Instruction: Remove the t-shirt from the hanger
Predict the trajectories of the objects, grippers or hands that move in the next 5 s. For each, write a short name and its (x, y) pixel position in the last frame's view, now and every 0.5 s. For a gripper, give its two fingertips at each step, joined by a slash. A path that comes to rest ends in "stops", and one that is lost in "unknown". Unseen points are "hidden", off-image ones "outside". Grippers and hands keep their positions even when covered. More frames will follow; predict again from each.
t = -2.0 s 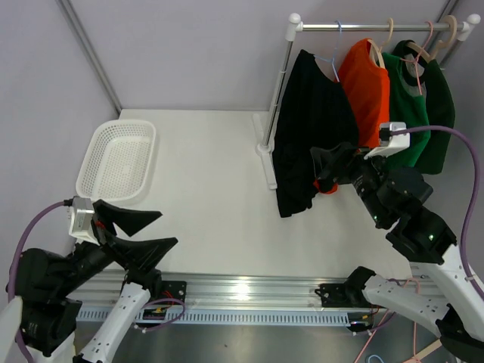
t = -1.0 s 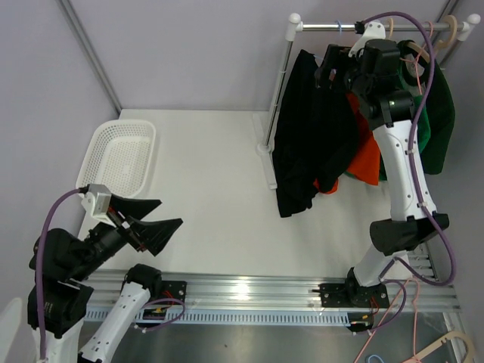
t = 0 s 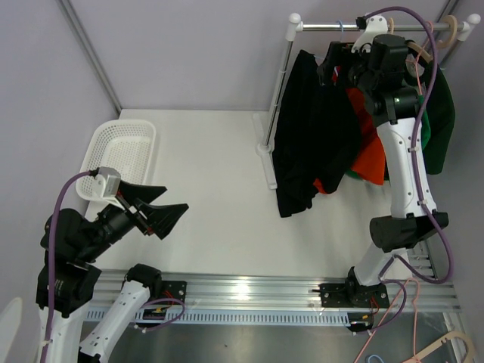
black t-shirt: (312, 132) (312, 132) (312, 132) (312, 132) (308, 135) (305, 143) (300, 157) (295, 162) (293, 159) (293, 154) (296, 178)
green t-shirt: (389, 123) (389, 123) (389, 123) (389, 123) (389, 123) (389, 123) (387, 125) (380, 130) stops
blue wire hanger: (333, 67) (333, 67) (333, 67) (333, 67) (333, 65) (331, 75) (328, 96) (319, 101) (315, 97) (315, 93) (329, 107)
robot's left gripper: (166, 187)/(187, 202) (166, 186)/(187, 201) (168, 179)/(189, 192) (168, 179)/(189, 191) (169, 179)/(190, 191) (173, 179)/(194, 192) (189, 167)/(207, 188) (262, 173)/(267, 206) (289, 177)/(300, 210) (292, 179)/(297, 188) (316, 248)/(316, 248)
robot's right gripper: (319, 69)/(344, 68) (317, 65)/(342, 63) (322, 58)/(336, 58) (325, 60)/(335, 59) (331, 59)/(331, 59) (326, 54)/(326, 54) (333, 100)/(333, 100) (318, 98)/(318, 98) (317, 89)/(317, 89) (319, 85)/(319, 85) (327, 86)/(327, 86)

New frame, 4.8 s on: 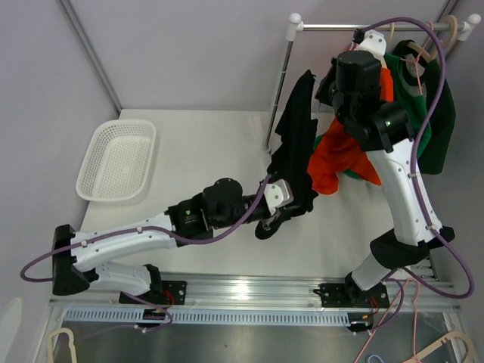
black t-shirt: (293, 159) (300, 199) (269, 159) (220, 129) (137, 121) (128, 125) (111, 129) (80, 141) (72, 141) (95, 131) (109, 150)
blue wire hanger: (321, 95) (339, 121) (342, 140) (342, 152) (331, 134) (327, 128) (321, 128) (310, 133) (304, 143) (309, 144) (324, 147)
robot's left gripper: (300, 205)/(300, 205) (310, 269)/(310, 269) (284, 182)/(284, 182) (143, 36)/(143, 36) (56, 25)/(56, 25) (67, 18)/(67, 18) outside outside (6, 17)/(6, 17) (61, 23)/(61, 23) (98, 84)/(98, 84)
robot's right gripper: (325, 82)/(325, 82) (335, 102)/(335, 102) (342, 126)/(342, 126) (336, 123)/(336, 123) (326, 98)/(326, 98) (319, 97)/(319, 97) (314, 100)/(314, 100) (299, 106)/(299, 106) (290, 117)/(290, 117) (298, 117)/(298, 117) (313, 115)/(313, 115)

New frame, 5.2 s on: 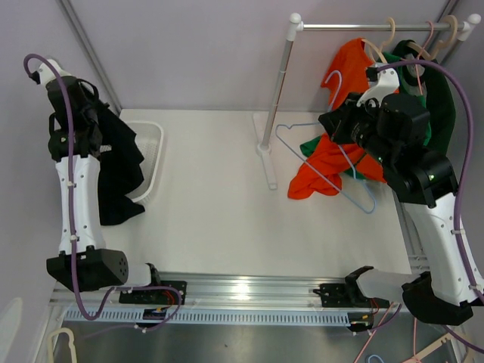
black t-shirt: (110, 166) (110, 184) stops
blue wire hanger: (333, 150) (344, 123) (335, 94) (325, 85) (318, 78) (310, 76) stops
robot's left gripper: (92, 100)/(94, 98) (81, 126)/(107, 105) (95, 144)/(125, 132) (116, 156)/(145, 148) (120, 155)/(148, 147) (139, 147)/(166, 141) (184, 125)/(211, 124) (187, 119)/(215, 118) (190, 118)/(218, 119) stops
robot's right gripper: (322, 116)/(322, 116) (336, 94)/(336, 94) (327, 64)/(327, 64) (319, 59)/(319, 59) (311, 52)/(311, 52) (309, 55)/(320, 53) (401, 38)/(414, 41) (379, 49)/(392, 52) (373, 52)/(385, 53) (373, 57)/(382, 58) (375, 58)/(376, 58)

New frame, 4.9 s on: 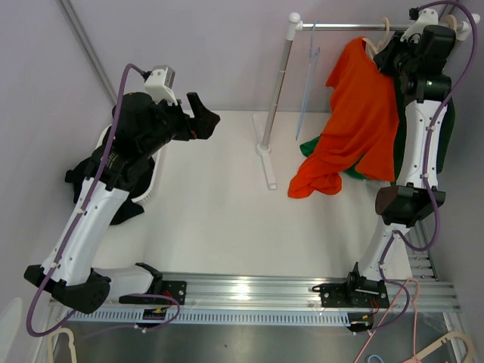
orange t-shirt: (353, 123) (349, 127) (351, 144) (350, 169) (347, 178) (346, 176) (346, 177) (346, 199) (336, 212) (324, 215) (271, 170)
beige plastic hanger: (378, 59) (372, 62) (376, 81) (372, 101) (365, 116) (364, 116) (364, 117) (364, 126) (368, 151) (371, 168) (362, 132)
robot's left gripper: (190, 116)/(218, 117) (190, 116)/(218, 117) (221, 125)/(246, 135) (281, 176)/(295, 207) (322, 205)/(331, 243) (334, 207)/(351, 236) (352, 211)/(352, 211) (350, 264)/(350, 264) (316, 307)/(316, 307) (313, 224)/(313, 224) (286, 128)/(286, 128)
robot's right gripper: (376, 58)/(377, 58) (373, 46)/(374, 46) (375, 79)/(376, 79) (379, 97)/(380, 98) (361, 113)/(362, 114) (361, 111)/(362, 112) (361, 111)/(362, 112) (361, 110)/(362, 111) (362, 121)/(363, 122) (349, 149)/(350, 150) (356, 110)/(357, 111)

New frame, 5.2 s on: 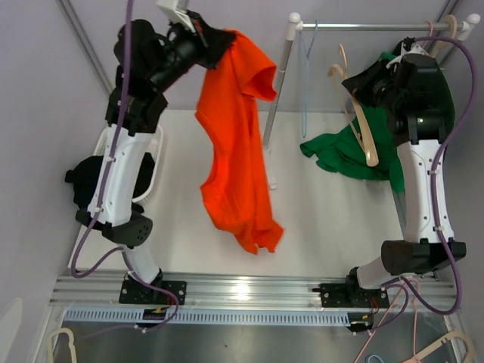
orange t-shirt: (237, 140) (161, 112) (107, 90) (127, 145) (126, 154) (121, 160) (115, 164) stops
beige plastic hanger: (355, 106) (348, 80) (340, 65) (326, 76) (326, 76) (323, 75) (319, 75) stops
robot's left gripper: (233, 33)/(233, 33) outside outside (91, 79)/(91, 79) (63, 95)/(63, 95) (50, 105)/(70, 78) (55, 98)/(77, 71) (165, 93)/(193, 90) (246, 143)/(269, 152) (250, 146)/(272, 157) (246, 147)/(268, 159)
robot's right gripper: (345, 82)/(346, 83) (341, 44)/(342, 45) (332, 42)/(333, 43) (320, 56)/(321, 57) (319, 56)/(320, 57) (322, 56)/(325, 58) (347, 54)/(356, 59) (400, 45)/(430, 58) (407, 64)/(434, 73) (401, 64)/(420, 71) (411, 55)/(417, 57)

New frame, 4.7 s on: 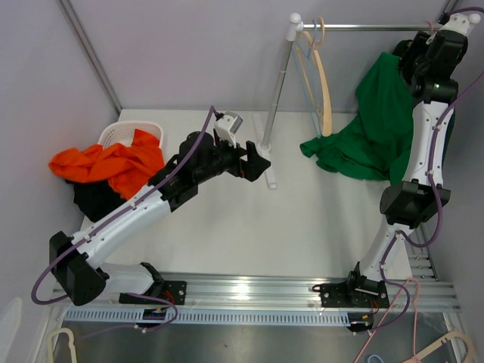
green t-shirt: (380, 131) (376, 130) (362, 129) (358, 120) (344, 145) (336, 161) (335, 165) (325, 203) (320, 214) (294, 205) (193, 128)
pink wire hanger: (414, 70) (411, 68) (403, 67) (401, 59) (383, 99) (374, 116) (372, 118) (368, 134) (359, 151) (363, 156) (342, 87)
robot's left gripper: (247, 152)/(270, 163) (245, 147)/(268, 159) (245, 142)/(268, 152) (238, 149)/(258, 158) (271, 165)/(287, 196) (307, 202)/(321, 236) (331, 202)/(336, 209) (330, 260)/(330, 260) (317, 258)/(317, 258) (278, 196)/(278, 196) (176, 6)/(176, 6)
robot's right gripper: (405, 58)/(419, 63) (410, 56)/(414, 58) (407, 53)/(407, 53) (412, 37)/(412, 37) (387, 95)/(387, 95) (386, 102)/(386, 102) (382, 106)/(382, 106) (374, 104)/(374, 104) (362, 124)/(362, 124) (371, 125)/(371, 125) (343, 54)/(343, 54)

